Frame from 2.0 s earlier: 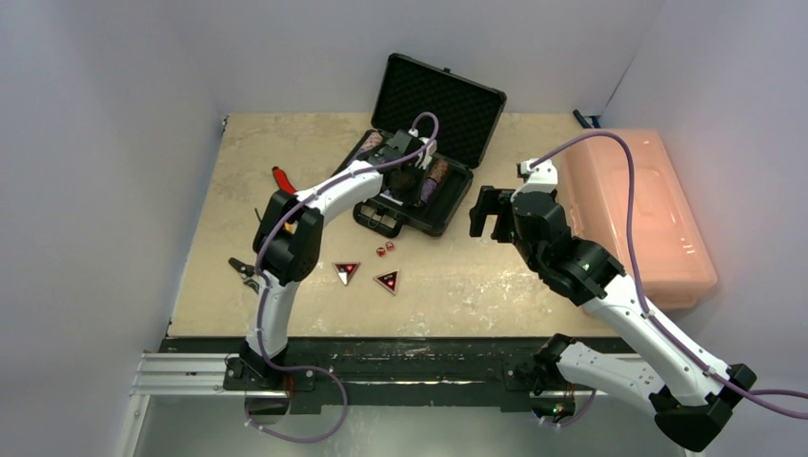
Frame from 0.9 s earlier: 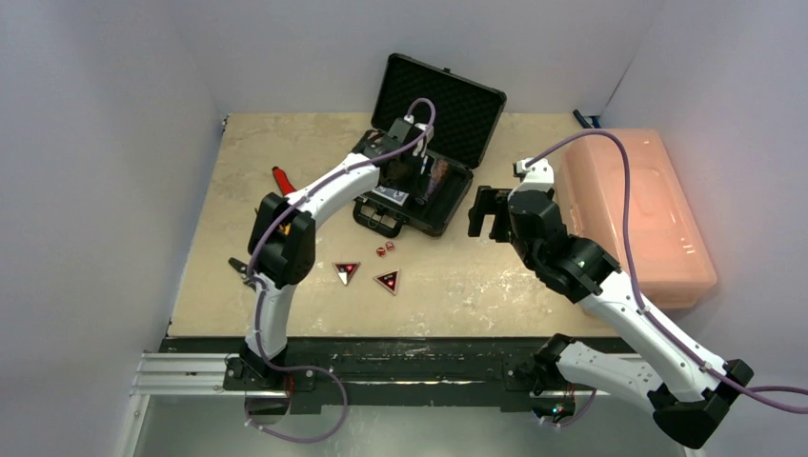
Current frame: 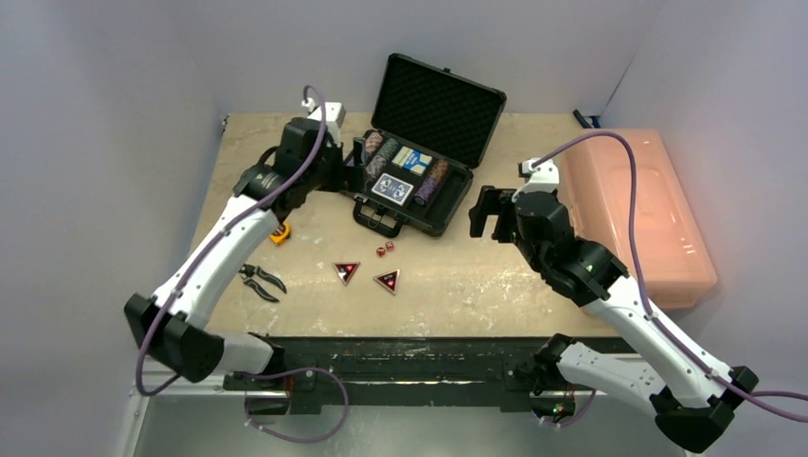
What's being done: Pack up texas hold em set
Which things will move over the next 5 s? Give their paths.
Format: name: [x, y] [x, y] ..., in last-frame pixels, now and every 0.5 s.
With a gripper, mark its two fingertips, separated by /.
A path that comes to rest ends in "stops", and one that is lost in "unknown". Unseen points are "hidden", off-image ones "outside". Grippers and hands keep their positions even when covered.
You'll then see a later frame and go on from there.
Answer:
robot's left gripper: [326, 172]/[367, 176] [298, 199]/[338, 208] [277, 196]/[320, 201] [264, 196]/[307, 198] stops
robot's right gripper: [472, 210]/[513, 210] [447, 214]/[486, 210] [418, 232]/[452, 220] [397, 239]/[423, 230] [389, 242]/[406, 237] [385, 243]/[400, 239] [386, 245]/[398, 241] stops

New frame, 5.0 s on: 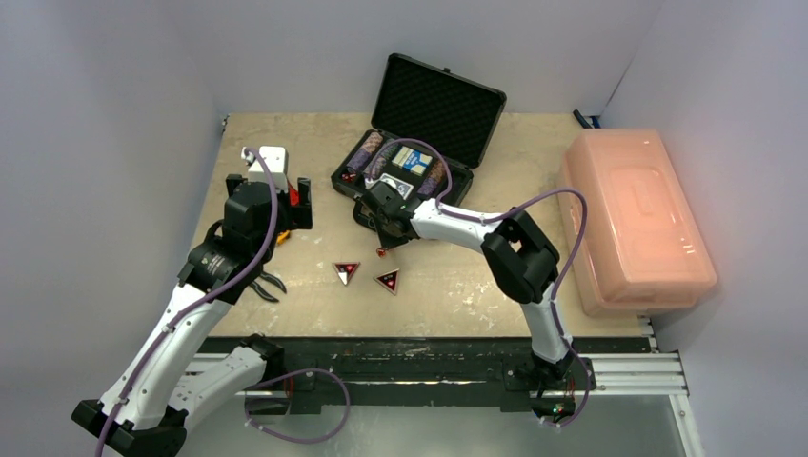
robot's right gripper: [389, 245]/[392, 243] [383, 226]/[386, 225] [398, 210]/[401, 209] [413, 200]/[416, 199] [417, 203]/[420, 202] [410, 203]/[425, 200] [407, 201]/[423, 198] [387, 213]/[408, 207] [371, 230]/[400, 222] [369, 242]/[399, 234] [373, 251]/[393, 245]

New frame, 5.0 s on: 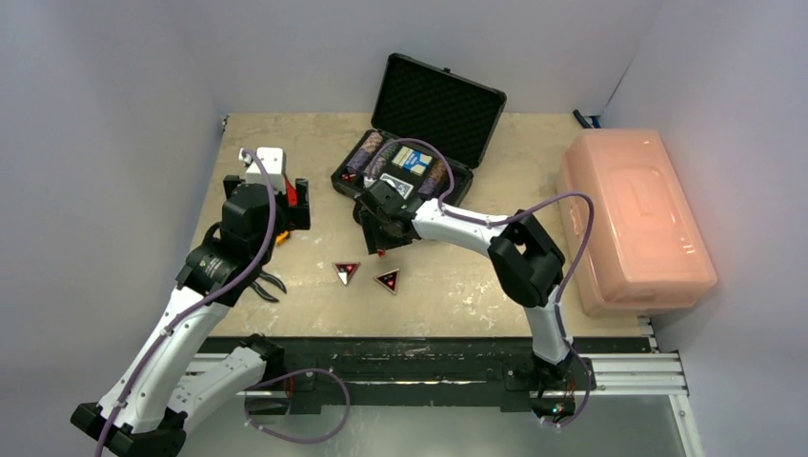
robot's right gripper: [372, 250]/[393, 245] [375, 253]/[388, 249] [375, 251]/[385, 248] [373, 252]/[387, 247] [377, 251]/[384, 249] [378, 252]/[384, 250] [370, 222]/[376, 220] [390, 209]/[396, 207] [406, 202]/[412, 201] [409, 202]/[416, 201] [414, 207]/[420, 206]

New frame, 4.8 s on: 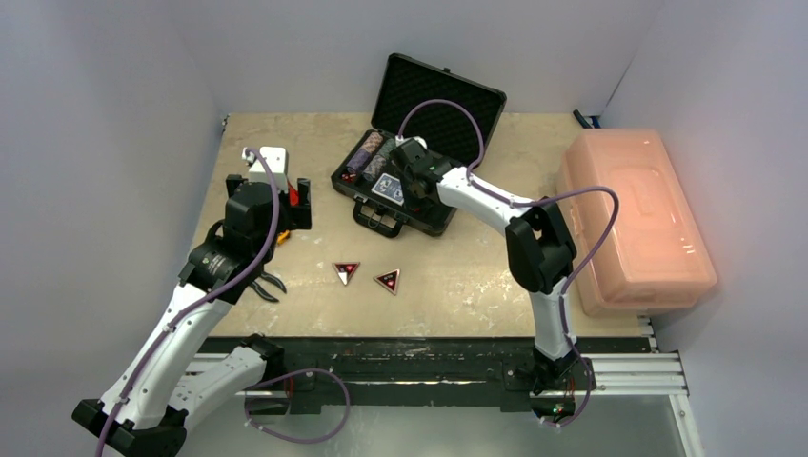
black poker case: [420, 148] [420, 148] [420, 148] [420, 148] [420, 148] [420, 151] [421, 161] [422, 167] stops
red die: [415, 207] [415, 207] hidden hidden hidden [412, 213] hidden hidden [405, 232] stops
robot's left gripper: [259, 196]/[302, 199] [259, 196]/[302, 199] [260, 196]/[303, 199] [262, 197]/[304, 200] [262, 196]/[304, 200] [272, 213]/[312, 217] [281, 259]/[320, 257] [302, 264]/[340, 261] [318, 262]/[355, 260] [328, 257]/[365, 253] [327, 264]/[360, 256]
robot's right gripper: [413, 205]/[419, 204] [414, 207]/[422, 205] [411, 208]/[429, 204] [416, 217]/[439, 211] [420, 227]/[435, 221] [423, 228]/[431, 224] [409, 245]/[416, 241] [401, 254]/[422, 246] [419, 225]/[455, 217] [432, 222]/[469, 216] [432, 224]/[468, 217]

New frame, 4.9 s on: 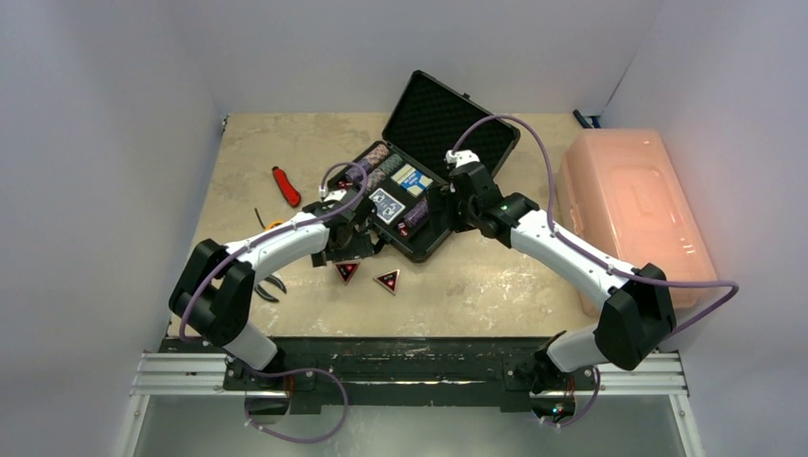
red and black triangular button: [346, 271] [346, 271] [346, 271] [346, 271] [346, 271] [346, 273] [343, 276] [338, 273] [341, 261] [349, 246] [369, 224]
robot's left gripper: [326, 262]/[361, 256] [329, 269]/[360, 260] [332, 268]/[361, 258] [332, 272]/[359, 263] [334, 271]/[360, 261] [336, 270]/[357, 262] [333, 274]/[354, 266] [327, 273]/[349, 264] [324, 269]/[346, 259] [337, 243]/[359, 233] [360, 218]/[380, 207]
robot's right gripper: [432, 223]/[468, 216] [432, 224]/[467, 217] [430, 225]/[466, 217] [429, 227]/[465, 219] [429, 227]/[464, 220] [429, 227]/[464, 220] [429, 227]/[464, 220] [429, 227]/[464, 219] [431, 226]/[466, 218] [447, 206]/[485, 205] [460, 201]/[500, 206]

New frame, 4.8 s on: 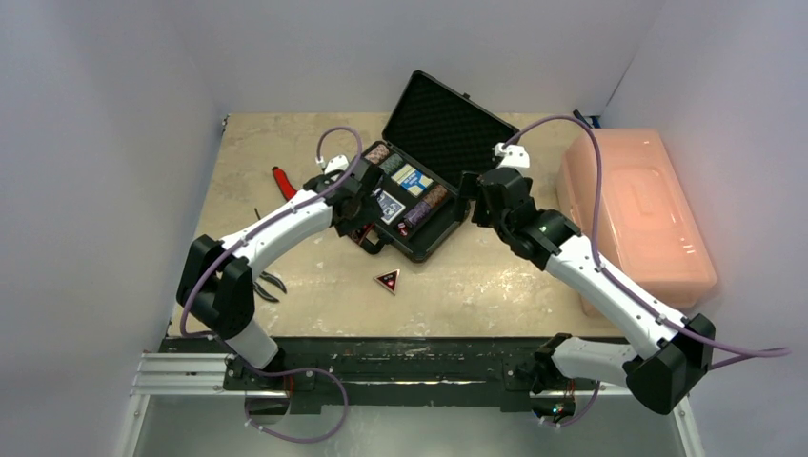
red and black triangular button: [361, 232] [385, 205] [398, 192] [407, 185] stops
robot's left gripper: [352, 227]/[373, 217] [375, 204]/[395, 192] [388, 195]/[405, 181] [401, 186]/[415, 171] [401, 183]/[415, 167] [401, 183]/[414, 167] [401, 183]/[414, 166] [399, 185]/[420, 158] [398, 183]/[420, 156] [375, 163]/[405, 141] [329, 195]/[367, 183]

